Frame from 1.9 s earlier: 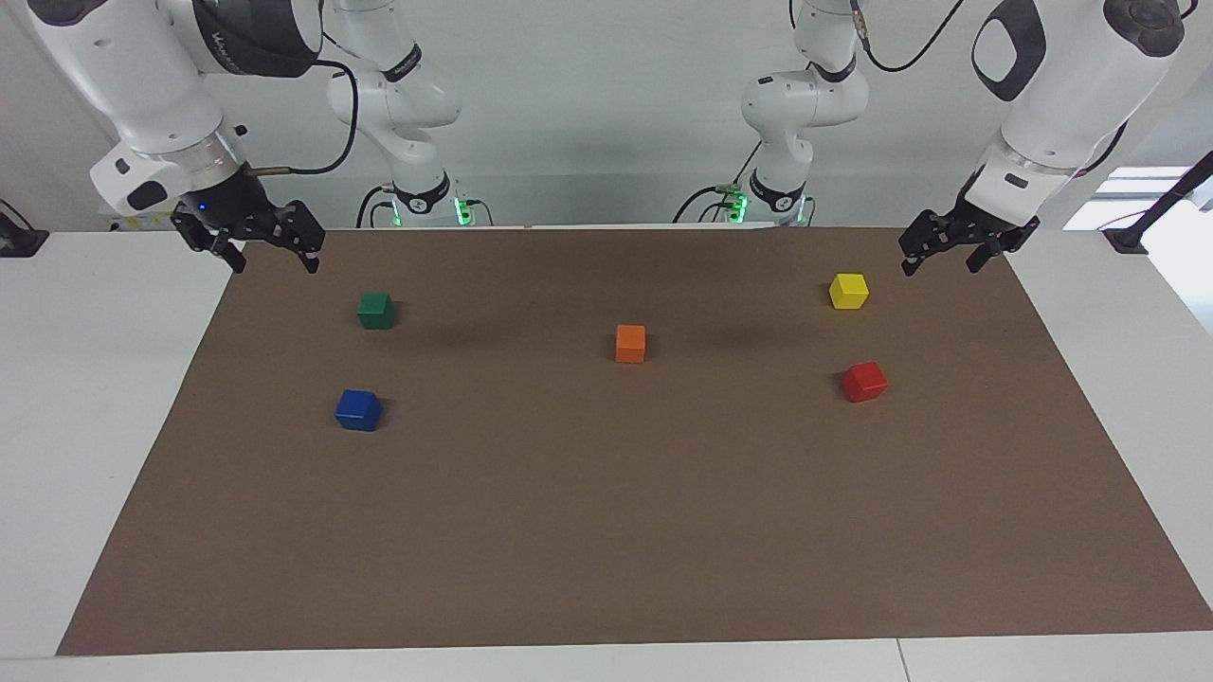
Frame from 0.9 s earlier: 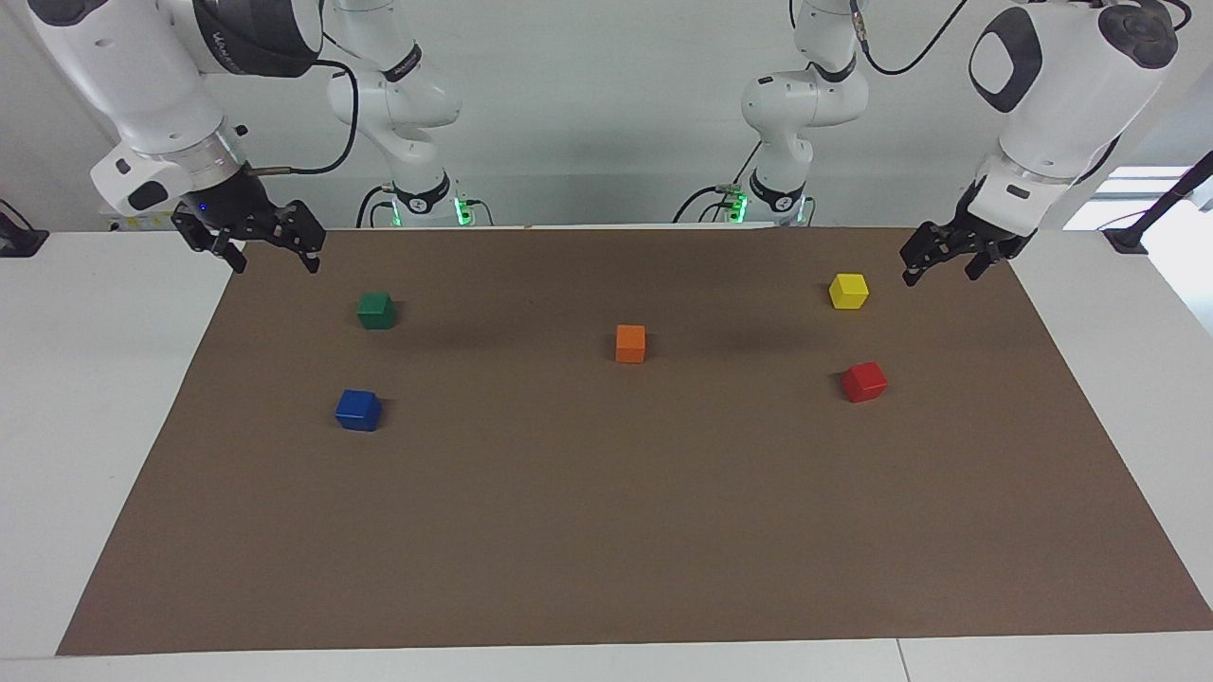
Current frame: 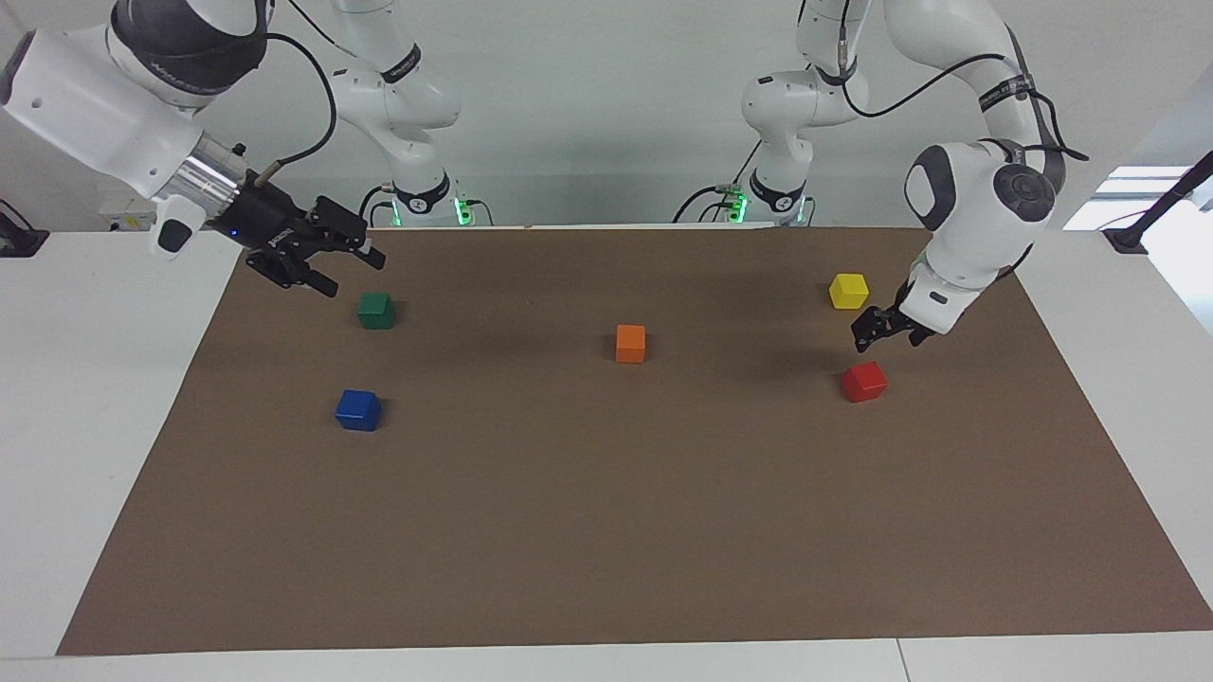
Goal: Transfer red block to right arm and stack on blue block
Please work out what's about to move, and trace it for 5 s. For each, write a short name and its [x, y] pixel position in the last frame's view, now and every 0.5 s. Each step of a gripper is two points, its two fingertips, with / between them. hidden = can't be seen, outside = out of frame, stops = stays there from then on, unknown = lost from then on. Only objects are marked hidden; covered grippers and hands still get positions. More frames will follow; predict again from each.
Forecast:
red block: [864, 381] [864, 381] [864, 381] [861, 384] [858, 359] [825, 310] [769, 267] [728, 260] [650, 242] [621, 238] [599, 238]
robot's left gripper: [861, 348]/[911, 342] [848, 366]/[895, 360] [841, 378]/[887, 370] [841, 383]/[867, 377] [837, 359]/[858, 347] [809, 316]/[813, 293] [757, 278]/[753, 250] [723, 278]/[714, 248] [643, 259]/[634, 229] [610, 252]/[600, 222] [591, 253]/[578, 226]
robot's right gripper: [339, 290]/[382, 264] [406, 289]/[415, 247] [468, 253]/[445, 205] [481, 257]/[434, 222] [517, 262]/[472, 230] [549, 273]/[506, 242] [571, 280]/[530, 249] [581, 291]/[541, 260] [599, 287]/[559, 256] stops

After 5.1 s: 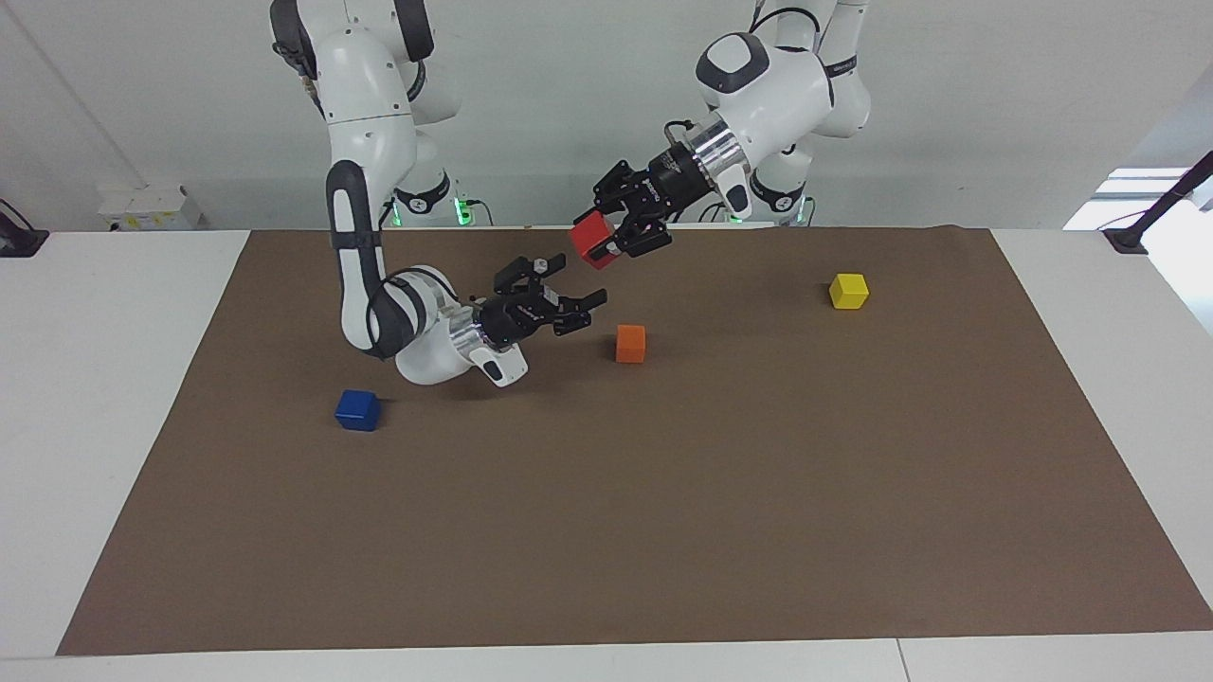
red block: [595, 239] [592, 258] [589, 265] [584, 277] [584, 278] [585, 284] [580, 284] [496, 281] [402, 287] [345, 317] [338, 362]
robot's left gripper: [591, 255]/[578, 228] [584, 272]/[571, 247] [580, 278]/[569, 254] [576, 288]/[564, 264] [576, 288]/[564, 264] [595, 292]/[572, 251] [695, 292]/[668, 248] [797, 305]/[777, 264] [837, 309]/[845, 278] [880, 302]/[912, 282] [906, 279]/[955, 266]
robot's right gripper: [604, 292]/[566, 260] [607, 292]/[569, 260] [607, 291]/[573, 261] [606, 286]/[584, 266] [606, 286]/[584, 266] [608, 294]/[587, 274] [604, 298]/[585, 276] [523, 301]/[516, 280] [407, 301]/[424, 288] [310, 332]/[347, 329] [317, 375]/[357, 375]

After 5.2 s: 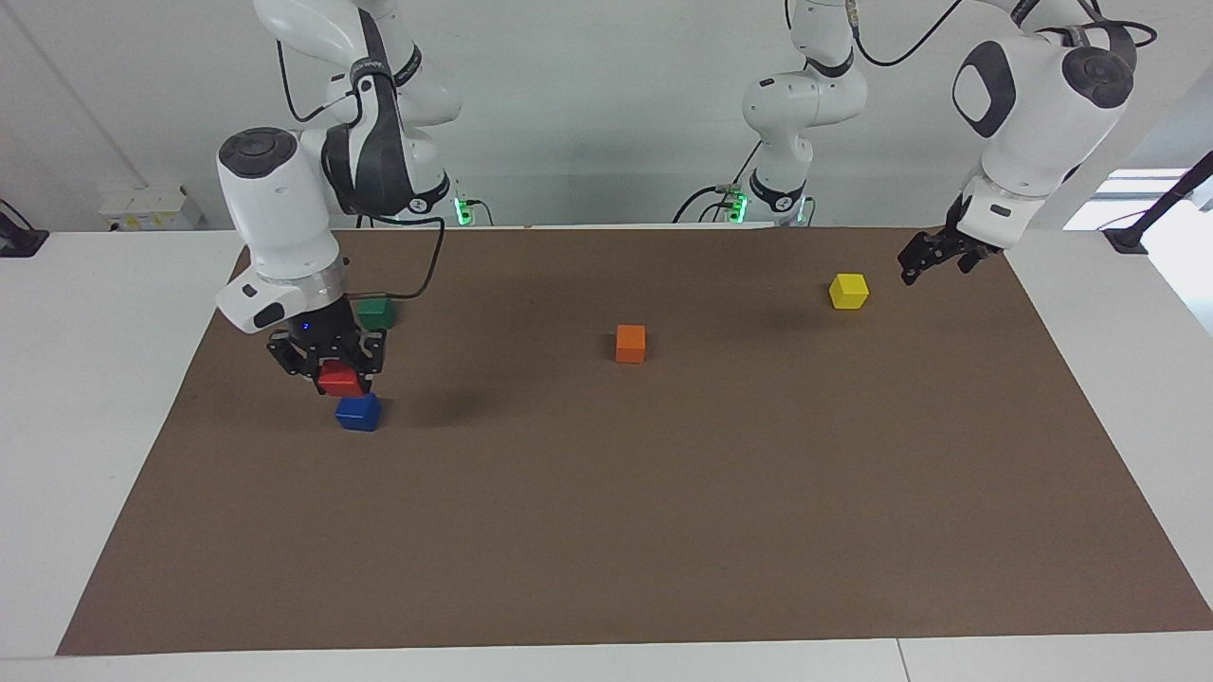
robot's left gripper: [910, 280]/[962, 268] [913, 301]/[969, 291] [902, 297]/[958, 289] [889, 297]/[946, 290] [893, 294]/[951, 288] [896, 294]/[954, 287] [899, 287]/[957, 280] [899, 280]/[958, 275] stops
robot's right gripper: [325, 388]/[364, 388] [316, 406]/[351, 406] [317, 404]/[351, 405] [325, 404]/[358, 405] [328, 410]/[361, 411] [328, 410]/[361, 411] [321, 402]/[375, 404] [314, 380]/[373, 382] [292, 330]/[355, 333] [272, 290]/[338, 292] [257, 283]/[324, 285]

